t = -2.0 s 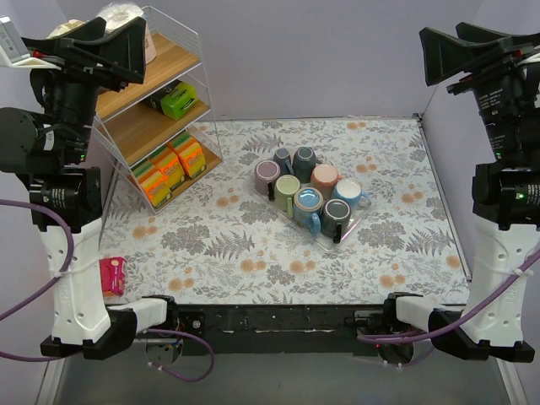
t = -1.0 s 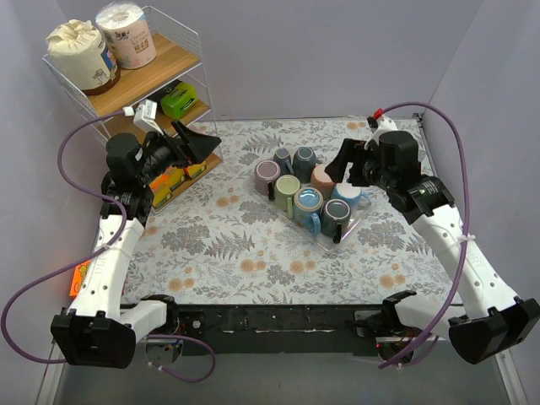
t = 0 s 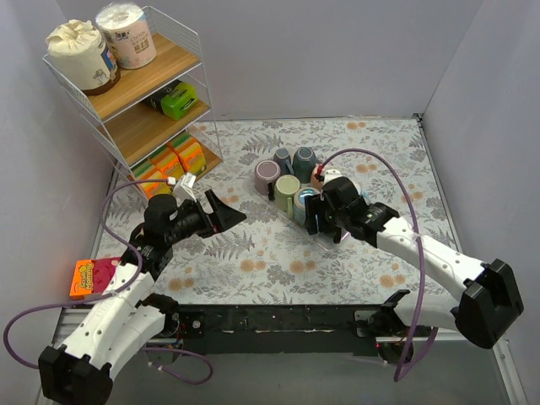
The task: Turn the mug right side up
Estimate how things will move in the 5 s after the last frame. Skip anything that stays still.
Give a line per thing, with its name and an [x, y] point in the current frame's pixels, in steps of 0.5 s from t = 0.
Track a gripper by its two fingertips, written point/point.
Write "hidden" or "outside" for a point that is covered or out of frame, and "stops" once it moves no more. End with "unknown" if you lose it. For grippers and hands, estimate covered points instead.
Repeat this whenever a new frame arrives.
blue butterfly mug: [308, 208] [308, 208] [308, 208] [308, 208] [307, 194] [295, 165] [265, 155] [258, 156] [252, 151] [243, 152] [244, 153]
robot's left gripper: [228, 222]/[246, 216] [224, 219]/[243, 214] [210, 205]/[231, 201] [211, 204]/[232, 201] [213, 204]/[233, 201] [234, 200]/[249, 199] [251, 186]/[255, 183] [247, 181]/[252, 174] [248, 188]/[254, 179] [250, 179]/[251, 174] [250, 176]/[250, 174]
robot's right gripper: [305, 225]/[323, 220] [307, 221]/[320, 218] [309, 220]/[316, 218] [311, 220]/[316, 219] [312, 203]/[317, 202] [301, 178]/[306, 178] [271, 168]/[274, 169] [264, 170]/[266, 172] [258, 163]/[260, 164] [251, 167]/[252, 169] [249, 167]/[250, 169]

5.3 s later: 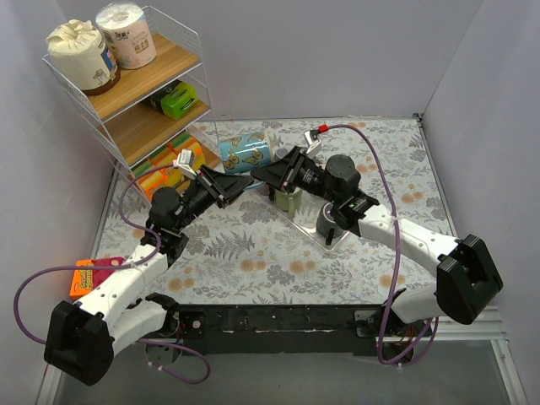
blue butterfly mug: [246, 154] [241, 153] [228, 151] [202, 193] hidden hidden hidden [178, 225] stops
robot's left gripper: [252, 178]/[252, 176] [245, 168]/[246, 165] [230, 167]/[233, 163] [202, 212]/[207, 209] [186, 227]/[191, 225] [180, 234]/[185, 231] [174, 236]/[189, 223] [168, 222]/[191, 199] [187, 188]/[212, 172] [198, 181]/[223, 169] [204, 183]/[228, 169]
robot's right gripper: [252, 172]/[253, 173] [253, 171]/[258, 176] [270, 185]/[279, 193] [300, 186]/[312, 195] [303, 186]/[315, 194] [309, 186]/[322, 195] [312, 192]/[328, 201] [320, 201]/[340, 205] [322, 231]/[342, 233] [322, 231]/[336, 232] [328, 232]/[331, 232]

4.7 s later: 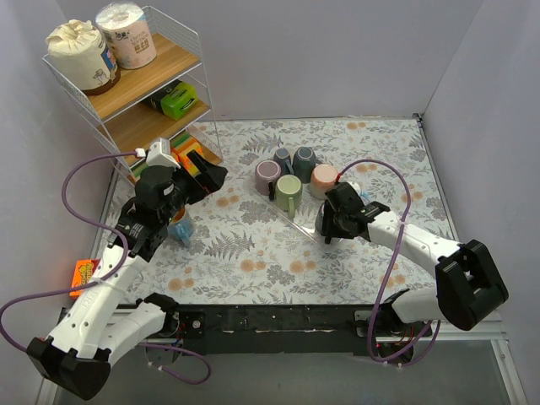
dark grey mug: [331, 220] [328, 219] [322, 212] [309, 194] [293, 171] [283, 166] [281, 164] [280, 164] [281, 164] [281, 161] [283, 159]
robot's left gripper: [200, 181]/[225, 169] [204, 182]/[229, 168] [206, 183]/[230, 169] [234, 186]/[252, 175] [255, 198]/[259, 189] [272, 199]/[272, 193] [278, 192]/[277, 189] [279, 188]/[279, 184] [280, 189]/[280, 185] [281, 185]/[281, 182] [283, 181]/[283, 180]
robot's right gripper: [324, 232]/[335, 233] [328, 231]/[330, 231] [322, 225]/[325, 225] [308, 208]/[310, 209] [292, 182]/[294, 182] [284, 178]/[285, 180] stops

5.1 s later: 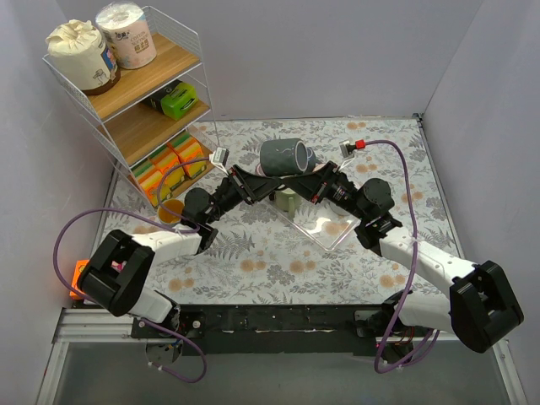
dark grey mug: [283, 159] [290, 157] [275, 140] [226, 177] hidden hidden hidden [203, 208] stops
robot's left gripper: [283, 181]/[283, 180] [278, 176]/[279, 175] [266, 156]/[268, 153] [222, 191]/[226, 188] [206, 211]/[210, 209] [205, 214]/[209, 212] [196, 221]/[220, 209] [200, 184]/[227, 168] [206, 181]/[233, 165] [209, 180]/[236, 166] [204, 181]/[231, 166]
robot's right gripper: [282, 180]/[283, 180] [274, 197]/[277, 198] [277, 208]/[286, 211] [288, 204]/[301, 207] [291, 209]/[305, 212] [292, 210]/[306, 213] [289, 207]/[305, 210] [290, 207]/[307, 206] [281, 206]/[297, 202] [281, 206]/[294, 202] [291, 201]/[291, 201]

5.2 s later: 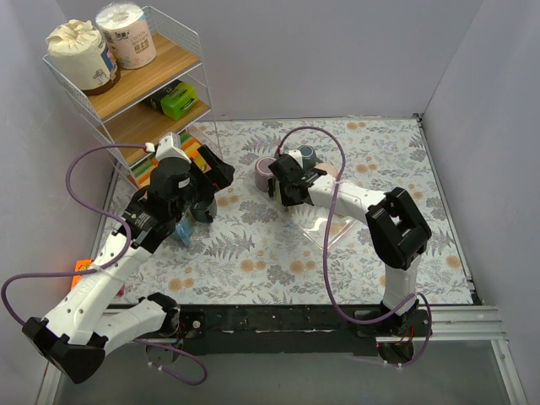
light green mug: [288, 193] [291, 180] [286, 159] [279, 144] [272, 144] [265, 147] [265, 149] [265, 152] [264, 156] [248, 164] [235, 175]
robot's left gripper: [206, 182]/[233, 168] [236, 192]/[259, 184] [259, 193]/[275, 188] [268, 183]/[277, 176] [272, 172]/[276, 167] [274, 169]/[275, 167] [271, 176]/[273, 173] [271, 179]/[273, 178] [272, 179]/[273, 178] [258, 179]/[259, 177] [237, 203]/[241, 202]
robot's right gripper: [291, 200]/[291, 200] [293, 194]/[294, 194] [294, 174]/[295, 175] [287, 155]/[287, 155] [278, 161]/[278, 162] [271, 164]/[271, 165] [270, 167]/[270, 168] [269, 172]/[269, 172] [271, 173]/[271, 174] [274, 180]/[279, 184] [295, 178]/[304, 183]

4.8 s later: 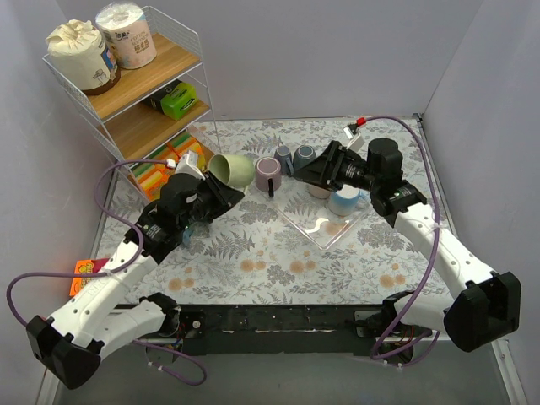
light green mug: [231, 171] [240, 179] hidden hidden hidden hidden [229, 192] stops
mauve mug with black handle: [267, 175] [267, 175] [267, 175] [267, 175] [267, 175] [267, 175] [267, 175] [267, 175] [266, 171] [263, 159] [264, 141]
robot's left gripper: [239, 195]/[242, 193] [239, 199]/[243, 198] [234, 203]/[238, 202] [232, 209]/[236, 208] [225, 206]/[251, 197] [224, 180]/[251, 167] [230, 178]/[253, 165] [233, 180]/[255, 168] [234, 184]/[255, 171] [240, 190]/[260, 178] [255, 186]/[272, 177]
robot's right gripper: [294, 173]/[302, 178] [297, 187]/[308, 191] [299, 190]/[311, 195] [298, 191]/[310, 196] [281, 196]/[296, 195] [267, 193]/[282, 188] [264, 191]/[278, 186] [269, 183]/[276, 181] [272, 181]/[272, 181] [271, 170]/[271, 170] [275, 153]/[275, 153]

